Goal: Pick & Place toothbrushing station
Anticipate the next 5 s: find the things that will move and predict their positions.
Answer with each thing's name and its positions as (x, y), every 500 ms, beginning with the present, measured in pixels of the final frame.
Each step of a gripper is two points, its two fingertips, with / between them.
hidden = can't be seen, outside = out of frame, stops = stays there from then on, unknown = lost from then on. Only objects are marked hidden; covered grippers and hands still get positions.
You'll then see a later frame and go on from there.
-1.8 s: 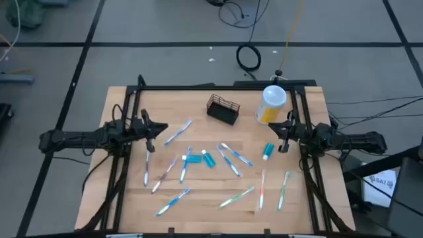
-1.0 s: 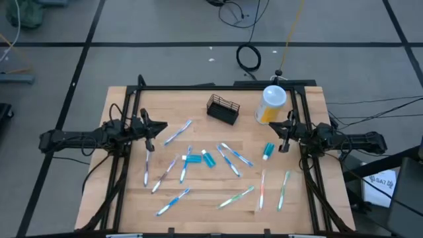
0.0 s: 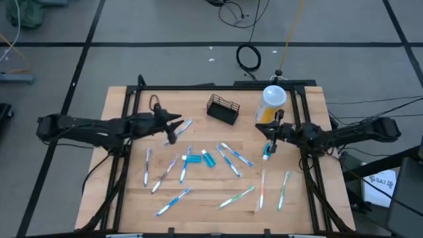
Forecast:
blue and white toothbrush: (178, 132) (178, 132) (178, 132) (178, 132) (178, 132) (178, 132) (178, 132) (179, 132) (185, 127) (195, 113) (203, 96)
robot's left gripper: (182, 115)/(185, 120) (188, 117)/(191, 121) (186, 122)/(190, 125) (185, 120)/(188, 123) (186, 120)/(189, 123) (187, 123)/(191, 126) (187, 124)/(191, 127) (189, 126)/(191, 127) (194, 122)/(194, 122) (204, 104)/(204, 104) (207, 92)/(207, 92)

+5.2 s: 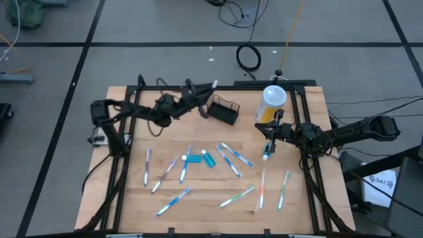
blue and white toothbrush: (211, 92) (219, 85) (219, 86) (218, 89) (220, 91) stops
robot's left gripper: (216, 87)/(216, 88) (227, 77)/(227, 77) (226, 77)/(226, 78) (225, 81)/(226, 82) (227, 86)/(227, 86) (229, 90)/(229, 91) (228, 88)/(228, 88) (228, 87)/(228, 88) (224, 87)/(224, 87) (228, 92)/(228, 93) (228, 86)/(229, 87)

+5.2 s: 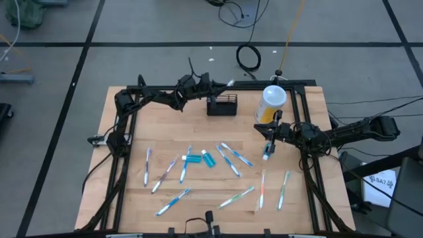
blue and white toothbrush: (221, 92) (219, 95) (205, 100) (180, 110) stops
robot's left gripper: (228, 86)/(229, 87) (227, 83)/(229, 89) (220, 85)/(222, 91) (201, 91)/(203, 98) (188, 108)/(187, 114) (188, 111)/(187, 117) (185, 113)/(184, 119) (184, 108)/(184, 114) (208, 98)/(208, 106) (221, 104)/(222, 110) (220, 105)/(220, 108)

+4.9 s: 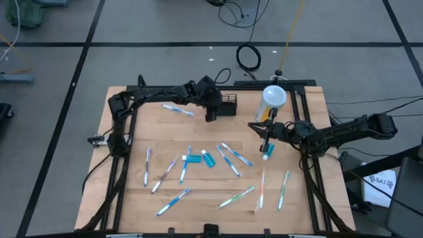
blue and white toothbrush: (178, 110) (178, 110) (178, 110) hidden hidden (178, 110) (178, 110) (178, 110) (178, 109) (178, 109) (186, 103)
black wire basket: (222, 105) (221, 104) (220, 114) (220, 118) (219, 124) stops
robot's left gripper: (220, 104)/(220, 109) (220, 106)/(220, 106) (219, 112)/(219, 112) (218, 121)/(218, 121) (216, 122)/(215, 124) (214, 121)/(213, 127) (197, 102)/(197, 109) (182, 106)/(182, 112) (185, 107)/(185, 113) (185, 108)/(185, 113) (185, 111)/(185, 113)

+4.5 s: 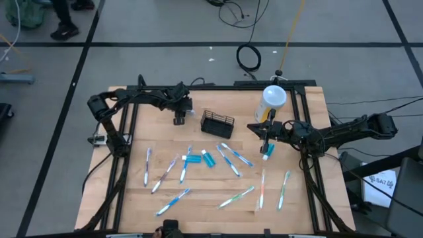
blue and white toothbrush: (178, 109) (186, 103) (193, 97) (200, 93) (211, 97) (217, 100) (217, 103) (216, 104) (217, 108) (221, 128) (221, 130)
robot's left gripper: (185, 108)/(185, 113) (185, 111)/(185, 113) (189, 100)/(189, 100) (204, 89)/(204, 90) (220, 99)/(220, 99) (220, 97)/(220, 97) (217, 95)/(217, 96) (218, 98)/(218, 98) (219, 99)/(219, 99) (225, 123)/(225, 124) (225, 128)/(225, 128)
robot's right gripper: (247, 126)/(247, 125) (247, 126)/(247, 125) (247, 126)/(247, 125) (247, 126)/(247, 125) (247, 126)/(247, 125) (247, 127)/(247, 126) (246, 127)/(247, 126) (247, 126)/(247, 124) (234, 128)/(236, 121) (222, 131)/(223, 123) (221, 131)/(222, 125)

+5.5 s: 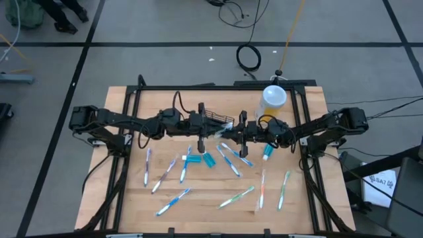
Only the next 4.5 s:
blue and white toothbrush: (223, 130) (221, 129) (223, 128) (224, 128) (224, 128) (224, 128) (219, 123) (205, 108) (205, 108) (206, 112)
robot's left gripper: (225, 126)/(225, 126) (224, 124)/(224, 130) (223, 115)/(224, 125) (228, 118)/(228, 127) (231, 119)/(231, 126) (230, 123)/(230, 124) (225, 119)/(225, 120) (209, 100)/(209, 100) (208, 99)/(208, 99) (212, 103)/(212, 104)

